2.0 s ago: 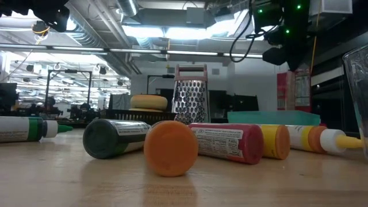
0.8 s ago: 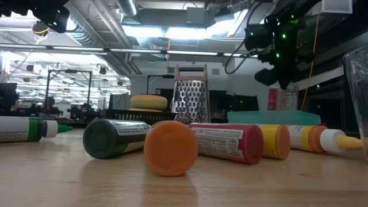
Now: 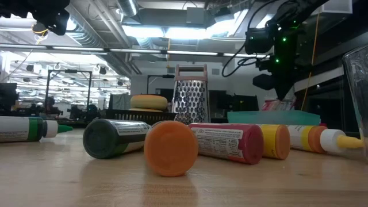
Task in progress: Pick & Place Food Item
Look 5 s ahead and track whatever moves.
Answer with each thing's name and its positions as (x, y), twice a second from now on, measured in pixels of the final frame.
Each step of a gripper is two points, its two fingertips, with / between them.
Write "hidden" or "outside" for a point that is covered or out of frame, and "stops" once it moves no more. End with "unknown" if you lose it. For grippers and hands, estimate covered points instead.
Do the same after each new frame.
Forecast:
robot's left gripper: (66, 1)/outside (66, 1)/outside (66, 1)/outside outside (89, 42)/(81, 36) (84, 82)/(81, 78) (20, 98)/(12, 94) outside outside (3, 120)/outside outside
robot's right gripper: (285, 93)/(285, 93) (279, 98)/(283, 97) (257, 93)/(269, 92) (187, 5)/(191, 17) outside outside outside outside stops

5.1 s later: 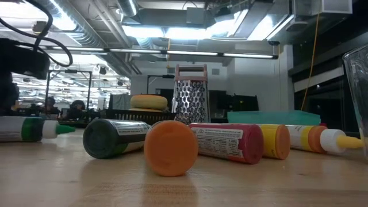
white-labelled bottle with green nozzle: (28, 129) (59, 53) (80, 12) (86, 22) (91, 31) (92, 30) (94, 29) (94, 28) (93, 28) (92, 29) (92, 15)
robot's left gripper: outside (53, 74)/(40, 65) (89, 51)/(81, 46) (89, 59)/(81, 54) (84, 55)/(75, 50) (84, 54)/(75, 49) (87, 55)/(77, 50) (89, 50)/(79, 44) (87, 53)/(77, 47) (86, 54)/(77, 48) (88, 46)/(72, 38)
robot's right gripper: outside outside outside outside outside/(127, 15) outside/(125, 11) outside/(124, 9) outside/(120, 13) outside/(119, 10) (114, 2)/(116, 6) outside

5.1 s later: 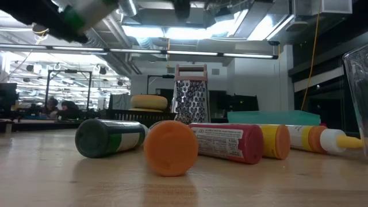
robot's left gripper: (86, 41)/(67, 31) (80, 26)/(61, 13) (80, 24)/(62, 12) (85, 11)/outside (85, 10)/outside (86, 5)/outside (87, 2)/outside (85, 1)/outside (85, 1)/outside (83, 0)/outside (82, 0)/outside

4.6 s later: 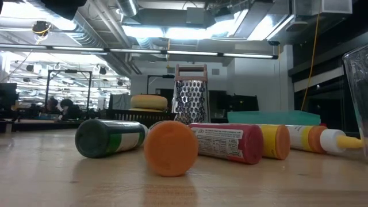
dark green bottle: (111, 137) (111, 137) (111, 137) (111, 137) (111, 137) (111, 137) (111, 137) (108, 138) (101, 138) (101, 138) (106, 139)
robot's left gripper: (83, 0)/outside (82, 0)/outside (82, 1)/outside (86, 2)/outside (84, 5)/outside (81, 75)/(76, 63) (102, 111)/(108, 101) (118, 113)/(133, 108) (112, 120)/(136, 121) (74, 117)/(106, 115) (89, 164)/(119, 170)
robot's right gripper: outside outside outside outside outside outside outside/(243, 1) (233, 11)/(240, 10) (236, 18)/(240, 18) stops

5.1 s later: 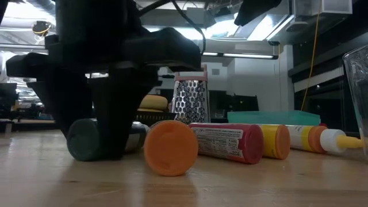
dark green bottle: (107, 139) (135, 58) hidden hidden hidden hidden hidden hidden hidden hidden hidden
robot's left gripper: (92, 164)/(118, 170) (122, 88)/(132, 86) outside outside outside outside outside outside outside stops
robot's right gripper: (236, 17)/(239, 19) outside/(224, 1) outside outside outside outside outside outside outside outside outside

